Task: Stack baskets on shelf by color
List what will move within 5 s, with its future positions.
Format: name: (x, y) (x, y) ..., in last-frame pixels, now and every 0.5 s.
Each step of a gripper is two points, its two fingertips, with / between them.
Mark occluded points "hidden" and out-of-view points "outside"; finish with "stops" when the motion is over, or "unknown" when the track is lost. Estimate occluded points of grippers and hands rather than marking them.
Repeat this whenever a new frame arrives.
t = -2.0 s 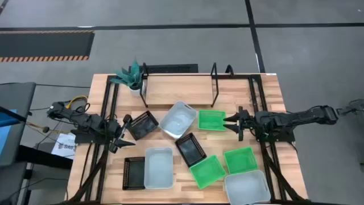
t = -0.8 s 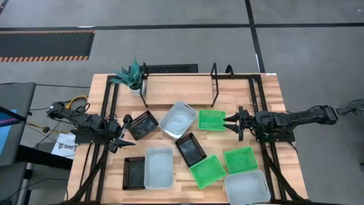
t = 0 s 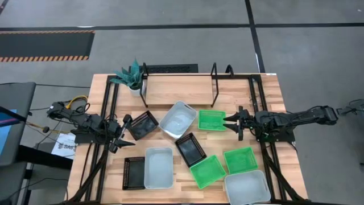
gray plastic basket: (178, 120) (178, 120) (178, 120) (178, 120) (178, 120) (178, 120) (178, 120) (177, 120) (179, 119) (179, 107) (180, 95)
robot's left gripper: (139, 135)/(135, 144) (140, 132)/(136, 142) (134, 119)/(131, 128) (127, 103)/(125, 112) (106, 78)/(101, 83) (115, 78)/(113, 85) stops
robot's right gripper: (222, 125)/(223, 119) (222, 125)/(223, 119) (222, 122)/(223, 117) (227, 104)/(228, 99) (211, 80)/(216, 74) (187, 100)/(192, 92) (186, 112)/(190, 105) (187, 112)/(191, 106) (190, 109)/(190, 109) (186, 105)/(186, 105) (182, 84)/(182, 84)

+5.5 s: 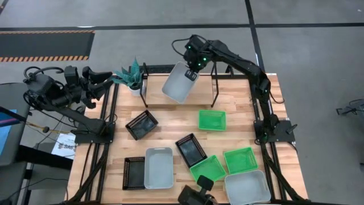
gray plastic basket: (181, 83) (180, 84) (181, 85) (181, 87) (181, 87) (180, 87) (180, 87) (180, 87) (175, 85) (168, 84) (167, 84)
robot's right gripper: (190, 70)/(190, 70) (188, 71)/(188, 71) (189, 73)/(189, 72) (186, 68)/(190, 62) (196, 86)/(197, 85) (196, 86)/(197, 86) (179, 80)/(179, 79) (195, 91)/(195, 90) (186, 85)/(187, 84) (179, 82)/(179, 82) (186, 78)/(187, 78)

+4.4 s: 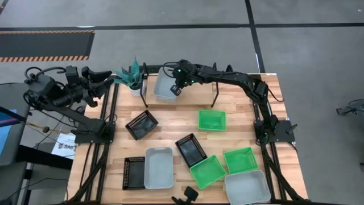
gray plastic basket: (168, 84) (168, 84) (164, 85) (158, 86) stops
gray plastic basket: (247, 188) (247, 188) (247, 188) (247, 188) (247, 188) (247, 188) (247, 188) (248, 189) (248, 189) (256, 194) (230, 131)
robot's left gripper: (112, 72)/(114, 79) (112, 73)/(114, 79) (112, 71)/(113, 78) (111, 71)/(113, 77) (111, 70)/(113, 77) (104, 62)/(107, 68) (93, 51)/(96, 59) (92, 51)/(96, 58) (90, 49)/(94, 56) stops
robot's right gripper: (175, 83)/(175, 82) (188, 77)/(188, 77) (175, 82)/(176, 82) (172, 77)/(172, 77) (212, 100)/(215, 98) (226, 164)/(237, 162) (219, 197)/(229, 196) (222, 194)/(232, 193) (228, 194)/(229, 194) outside (214, 130)/(214, 130)

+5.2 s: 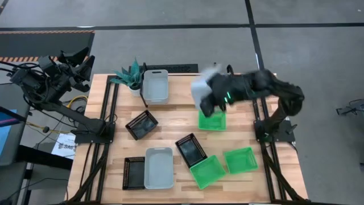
gray plastic basket: (156, 87) (156, 87) (156, 87) (157, 87) (160, 87) (162, 87) (163, 86) (165, 86) (167, 86) stops
gray plastic basket: (209, 87) (179, 76) (163, 72) (162, 77) (162, 79) (162, 80) (163, 81) (164, 81) (166, 81) stops
robot's left gripper: (89, 48)/(94, 56) (94, 53)/(100, 58) (96, 55)/(101, 59) stops
robot's right gripper: (200, 98)/(200, 98) (171, 83)/(171, 83) (162, 92)/(162, 92) (162, 94)/(162, 94) (164, 96)/(164, 95) (165, 94)/(166, 89) (166, 96)/(166, 91) (167, 92)/(167, 92) (170, 94)/(170, 93) (170, 96)/(170, 91) (166, 94)/(167, 86)

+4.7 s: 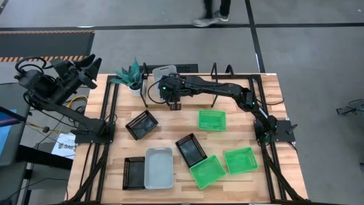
gray plastic basket: (159, 168) (159, 168) (159, 168) (159, 168) (159, 168) (159, 168) (159, 168) (159, 167) (164, 164) (171, 122) (168, 86)
robot's left gripper: (96, 55)/(101, 59) (99, 59)/(104, 62) (107, 66)/(111, 72) (114, 74)/(115, 80) (124, 83)/(125, 88) (129, 90)/(129, 97) (129, 91)/(130, 98) (129, 91)/(130, 98) (129, 91)/(129, 97) (129, 91)/(129, 97) (128, 87)/(130, 93)
robot's right gripper: (169, 96)/(169, 89) (166, 101)/(167, 93) (172, 128)/(174, 121) (165, 158)/(164, 149) (163, 183)/(162, 174) (160, 193)/(159, 182) (162, 196)/(161, 185) (166, 188)/(166, 182) (165, 185)/(165, 185) (173, 146)/(173, 146) (175, 107)/(175, 107)

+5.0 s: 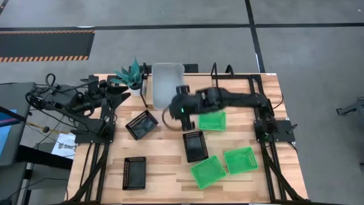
gray plastic basket: (168, 87) (168, 87) (168, 87) (168, 87) (168, 87) (168, 87) (168, 87) (168, 87) (168, 87) (165, 86) (161, 84)
gray plastic basket: (168, 86) (166, 77) (163, 68) (165, 72) (166, 76) (167, 77) (167, 79) (167, 80) (167, 81) (164, 80) (160, 79)
robot's left gripper: (128, 87)/(130, 93) (125, 81)/(128, 87) (115, 71)/(120, 75) stops
robot's right gripper: (175, 107)/(175, 107) (176, 78)/(176, 78) (173, 82)/(173, 82) (180, 89)/(179, 89) (178, 92)/(178, 91) (178, 92)/(177, 91) (175, 90)/(173, 88) (175, 92)/(174, 90) (175, 85)/(175, 78) (185, 93)/(186, 88) (171, 93)/(171, 88)

